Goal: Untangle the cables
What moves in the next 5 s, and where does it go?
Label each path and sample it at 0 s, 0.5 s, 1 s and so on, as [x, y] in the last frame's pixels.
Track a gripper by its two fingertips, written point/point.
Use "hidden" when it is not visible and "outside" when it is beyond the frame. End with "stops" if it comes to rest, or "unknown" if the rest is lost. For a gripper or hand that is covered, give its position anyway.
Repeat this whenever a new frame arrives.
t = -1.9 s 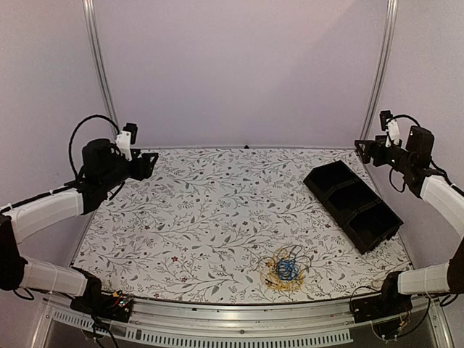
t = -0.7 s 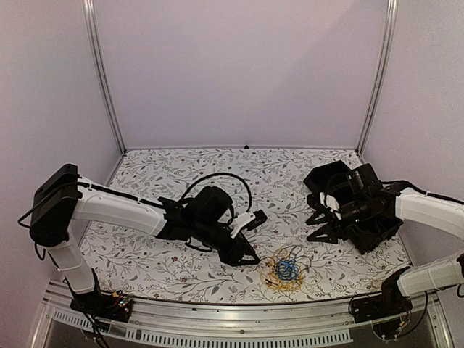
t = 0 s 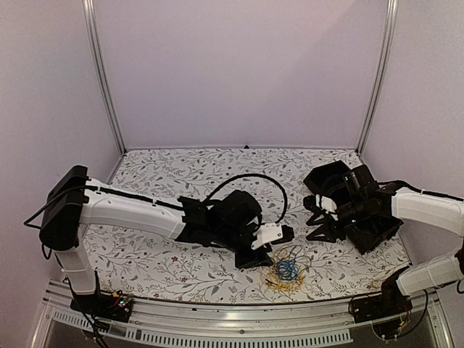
black cable: [287, 267] [287, 267] [285, 261] [279, 226] [258, 153] [230, 150] [286, 196] [264, 203] [270, 203] [295, 174] [322, 153]
black cable: [290, 266] [290, 266] [289, 266] [284, 261] [273, 250] [252, 262] stops
blue cable: [287, 269] [287, 269] [287, 269] [284, 264] [275, 252] [247, 264] stops
blue cable: [287, 270] [287, 270] [287, 270] [284, 265] [275, 254] [246, 265] stops
yellow cable bundle: [282, 273] [282, 273] [281, 272] [274, 270] [259, 264] [230, 265] stops
robot's left gripper: [270, 252]/[272, 265] [269, 258]/[269, 262] [268, 246]/[268, 247] [272, 182]/[272, 182] [233, 23]/[233, 24] [253, 113]/[253, 114] [260, 150]/[260, 151] [265, 164]/[265, 164] [266, 165]/[267, 166] [241, 161]/[262, 183] [186, 144]/[207, 156]
robot's right gripper: [308, 238]/[308, 225] [308, 237]/[308, 224] [306, 228]/[307, 213] [300, 226]/[293, 208] [296, 235]/[291, 219] [295, 220]/[290, 204] [293, 173]/[288, 156] [282, 175]/[278, 162] [276, 171]/[276, 171] [302, 143]/[302, 142] [335, 115]/[335, 115]

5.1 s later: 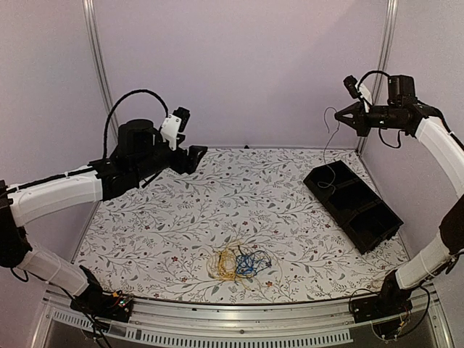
black cable: [328, 149] [333, 151] [331, 170] [332, 179] [333, 181] [334, 181] hidden hidden hidden hidden hidden
robot's left gripper: [184, 138]/[206, 150] [187, 138]/[208, 150] [189, 140]/[211, 152] [191, 142]/[212, 154] [193, 146]/[214, 158] [213, 207]/[225, 216] [198, 243]/[210, 246] [201, 242]/[213, 244] [205, 243]/[216, 246] [212, 244]/[223, 247] [220, 238]/[230, 242]
robot's right gripper: [336, 116]/[336, 116] [338, 121]/[338, 121] [334, 159]/[334, 159] [333, 175]/[334, 175] [334, 173]/[340, 170] [310, 195]/[312, 188] [257, 251]/[255, 241] [244, 254]/[243, 247] [242, 256]/[242, 253] [242, 257]/[243, 251] [242, 240]/[242, 240]

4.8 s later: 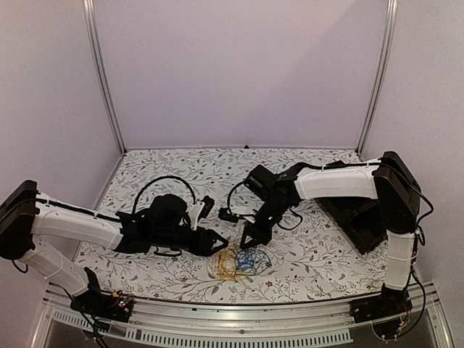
black cable: [251, 260] [243, 245] [234, 223] [281, 142] [321, 122] [327, 130] [340, 146] [348, 151] [339, 124] [339, 133] [340, 135]
blue cable: [246, 260] [240, 248] [229, 242] [220, 241] [218, 238] stops
blue cable: [245, 260] [240, 250] [230, 245] [222, 244] [221, 241] stops
yellow cable bundle: [230, 264] [225, 259] [221, 254] [222, 250] [221, 248] stops
robot's left gripper: [217, 241]/[228, 244] [227, 221]/[237, 227] [230, 208]/[241, 213] [233, 222]/[243, 225] [230, 218]/[242, 221] [240, 160]/[254, 168] [226, 140]/[240, 145] [221, 160]/[235, 165] stops
robot's right gripper: [242, 248]/[242, 247] [242, 214]/[242, 214] [247, 199]/[247, 199] [302, 86]/[302, 86] [332, 61]/[332, 61] [330, 97]/[330, 97] [351, 103]/[351, 103] [347, 113]/[347, 113] [354, 86]/[354, 86] [350, 101]/[350, 101] [352, 98]/[352, 98]

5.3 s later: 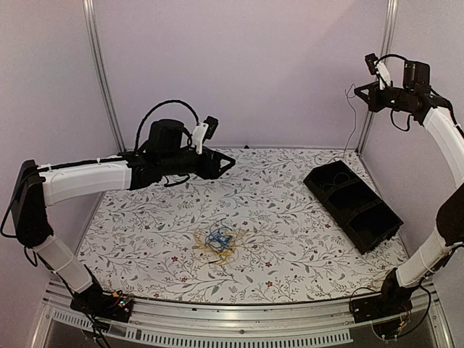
black cable: [344, 129] [347, 139] [341, 163] [336, 175] [331, 179] [328, 180] [331, 182] [334, 182] [334, 182] hidden hidden
robot's left gripper: [221, 157]/[234, 162] [222, 159]/[234, 164] [222, 159]/[234, 164] [222, 160]/[235, 165] [223, 160]/[235, 165] [224, 163]/[236, 167] [226, 170]/[238, 175] [209, 162]/[233, 171] [185, 186]/[206, 194] [187, 227]/[204, 231] [196, 228]/[213, 231]
robot's right gripper: [355, 91]/[355, 91] [355, 103]/[355, 103] [345, 131]/[345, 131] [335, 161]/[336, 161] [321, 178]/[321, 178] [325, 180]/[325, 180] [330, 180]/[336, 178] [336, 166]/[342, 159] [305, 191]/[307, 180] [241, 227]/[241, 217] [230, 234]/[230, 228]

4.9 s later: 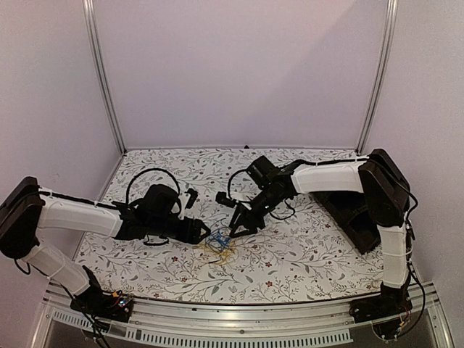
blue cable: [218, 237] [218, 232] [228, 196] [275, 130] [358, 99] [323, 128] [359, 140] [354, 153] [359, 127] [349, 159] [354, 177]
blue cable: [221, 239] [221, 239] [221, 237] [224, 231] stops
robot's left gripper: [193, 229]/[210, 233] [212, 222]/[228, 225] [219, 221]/[231, 222] [219, 221]/[231, 221] [214, 221]/[226, 221] [212, 206]/[226, 207] [210, 203]/[224, 204] stops
robot's right gripper: [232, 236]/[232, 227] [229, 229]/[229, 229] [243, 142]/[243, 141] [305, 73]/[305, 73] [346, 52]/[346, 51] [342, 77]/[342, 77] [356, 104]/[356, 104] [352, 127]/[353, 127] [372, 87]/[373, 87] [369, 116]/[369, 115] [367, 140]/[367, 140]

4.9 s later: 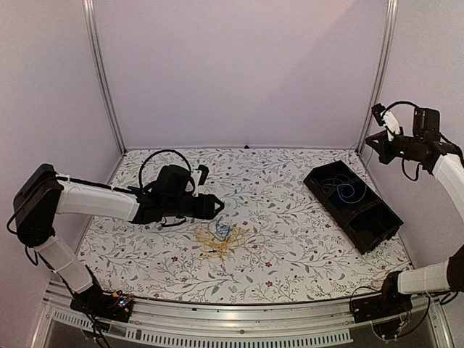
blue cable: [354, 178] [356, 177] [353, 191] [350, 198] [346, 202] stops
blue cable: [223, 230] [223, 230] [223, 230] [223, 230] [223, 230] [223, 230] [223, 229] [224, 220] [228, 183] [234, 186] [235, 189]
robot's left gripper: [209, 204]/[223, 206] [209, 204]/[223, 206] [211, 209]/[225, 210] [211, 210]/[226, 211] [212, 209]/[226, 210] [207, 206]/[220, 208] [212, 222]/[220, 223] [221, 221]/[221, 221] [225, 178]/[225, 178] [232, 183]/[232, 183] [233, 185]/[233, 186]
robot's right gripper: [367, 140]/[367, 140] [369, 140]/[370, 140] [374, 163]/[374, 163] [361, 180]/[361, 180] [352, 199]/[354, 197] [355, 169]/[362, 165] [324, 189]/[327, 184] [323, 190]/[326, 185] [289, 167]/[289, 158] [245, 187]/[245, 178] [244, 186]/[244, 178]

